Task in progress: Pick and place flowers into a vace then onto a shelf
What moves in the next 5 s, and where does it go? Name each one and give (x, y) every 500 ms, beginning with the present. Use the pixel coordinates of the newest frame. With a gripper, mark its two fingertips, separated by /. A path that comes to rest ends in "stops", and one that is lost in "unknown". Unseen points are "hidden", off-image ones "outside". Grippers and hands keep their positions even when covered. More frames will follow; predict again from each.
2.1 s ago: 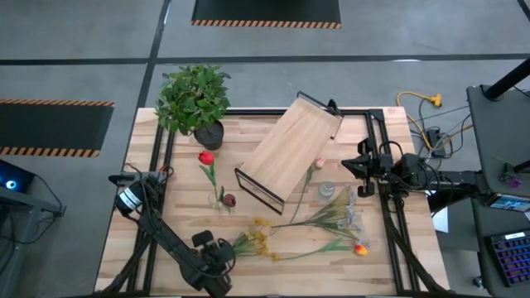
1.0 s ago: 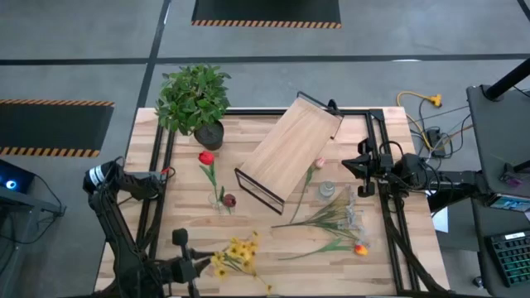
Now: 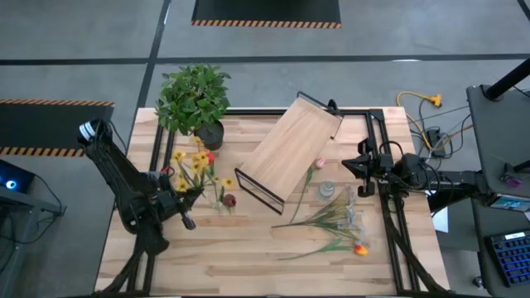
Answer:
yellow flower bunch: (198, 172) (206, 170) (212, 173) (216, 182) (218, 188) stops
robot's left gripper: (201, 188)/(201, 188) (208, 185)/(208, 186) (210, 185)/(210, 185) (211, 188)/(217, 198) (205, 193)/(207, 206) (205, 217)/(199, 232) (195, 178)/(192, 192) (192, 173)/(192, 179) (197, 188)/(197, 188) (199, 191)/(199, 191) (202, 196)/(202, 196)

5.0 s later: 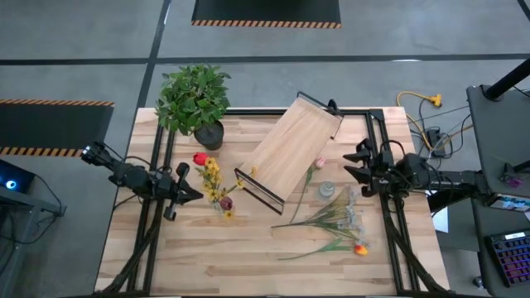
robot's right gripper: (344, 166)/(343, 157) (349, 178)/(344, 168) (329, 192)/(327, 183) (315, 218)/(315, 211) (305, 240)/(309, 236) (320, 258)/(327, 255) (328, 255)/(335, 254) (324, 247)/(331, 247) (321, 243)/(328, 244) (317, 246)/(324, 247) (322, 257)/(328, 255)

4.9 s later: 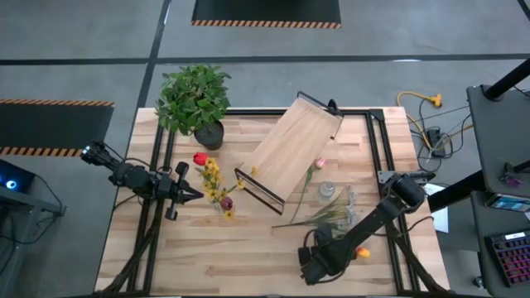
orange-yellow tulip: (335, 254) (336, 259) (336, 260) (337, 260) (338, 260) (339, 259) (340, 258) (345, 261) (345, 262) (343, 261) (339, 258)
robot's right gripper: (320, 254)/(327, 254) (330, 250)/(336, 249) (326, 260)/(331, 260) (326, 265)/(336, 265) (326, 260)/(337, 260) (328, 260)/(338, 259) (333, 267)/(340, 263) (339, 267)/(347, 266) (340, 268)/(348, 268) (340, 269)/(347, 268) (341, 268)/(341, 268)

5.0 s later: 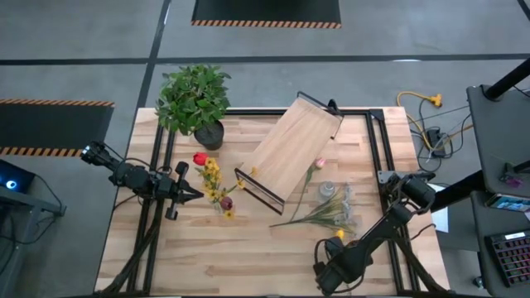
orange-yellow tulip: (339, 258) (322, 257) (310, 258) (302, 246) (296, 233) (317, 209) (338, 168) (342, 164) (340, 165) (340, 165) (337, 169)
pale blue flower bunch: (328, 214) (311, 220) (307, 227) stops
robot's right gripper: (341, 268)/(341, 268) (324, 265)/(324, 265) (314, 273)/(314, 273) (304, 253)/(304, 253) (299, 242)/(299, 242) (313, 213)/(313, 213) (334, 171)/(334, 171) stops

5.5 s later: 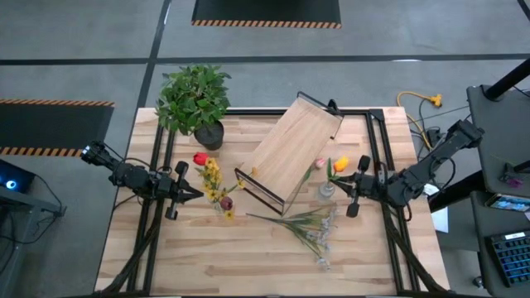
orange-yellow tulip: (334, 172) (335, 172) (332, 180) (321, 185) (319, 187) stops
robot's right gripper: (330, 179)/(330, 179) (330, 178)/(331, 175) (333, 192)/(335, 179) (333, 215)/(333, 202) (323, 234)/(321, 219) (304, 233)/(299, 228) (301, 230)/(292, 231) (301, 226)/(291, 231) (303, 219)/(293, 225) (302, 223)/(292, 229) (296, 224)/(288, 232)

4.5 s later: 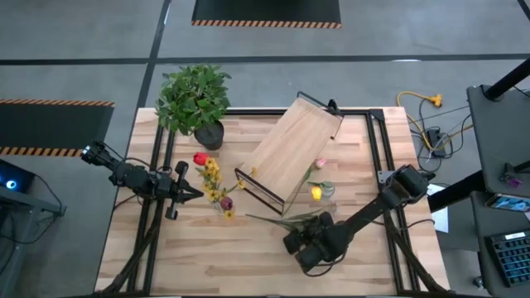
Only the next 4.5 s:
orange-yellow tulip: (320, 190) (320, 190) (320, 190) (320, 190) (320, 190) (320, 189) (321, 188) (335, 189) (333, 186) (328, 181)
pale blue flower bunch: (307, 228) (307, 228) (307, 228) (303, 234) (295, 250) (292, 256) (298, 243) (338, 229) (356, 206) (370, 180)
robot's right gripper: (302, 223)/(292, 229) (296, 224)/(288, 232) (297, 225)/(289, 231) (293, 230)/(293, 230) (286, 245)/(286, 245) (285, 250)/(285, 250) (300, 237)/(300, 237) (329, 228)/(329, 227) (331, 216)/(331, 216) (349, 170)/(349, 170)

